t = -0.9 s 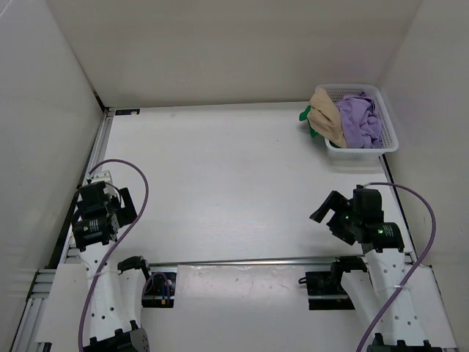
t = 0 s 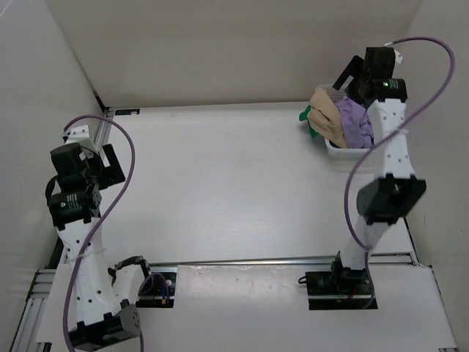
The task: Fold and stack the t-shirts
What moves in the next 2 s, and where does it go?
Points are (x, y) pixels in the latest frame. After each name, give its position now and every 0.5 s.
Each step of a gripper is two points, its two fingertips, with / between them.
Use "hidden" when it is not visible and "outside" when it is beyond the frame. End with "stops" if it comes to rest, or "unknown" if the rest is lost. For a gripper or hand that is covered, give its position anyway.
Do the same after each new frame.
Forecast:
purple t-shirt: (360, 122) (360, 123) (363, 112) (311, 146) (245, 155)
robot's left gripper: (88, 177)/(116, 169) (96, 182)/(123, 174) (98, 183)/(125, 175) (103, 183)/(129, 176) (102, 178)/(128, 171)
robot's right gripper: (340, 87)/(363, 102) (358, 117)/(363, 121) (379, 75)/(379, 75) (367, 15)/(367, 15) (245, 51)/(245, 51)

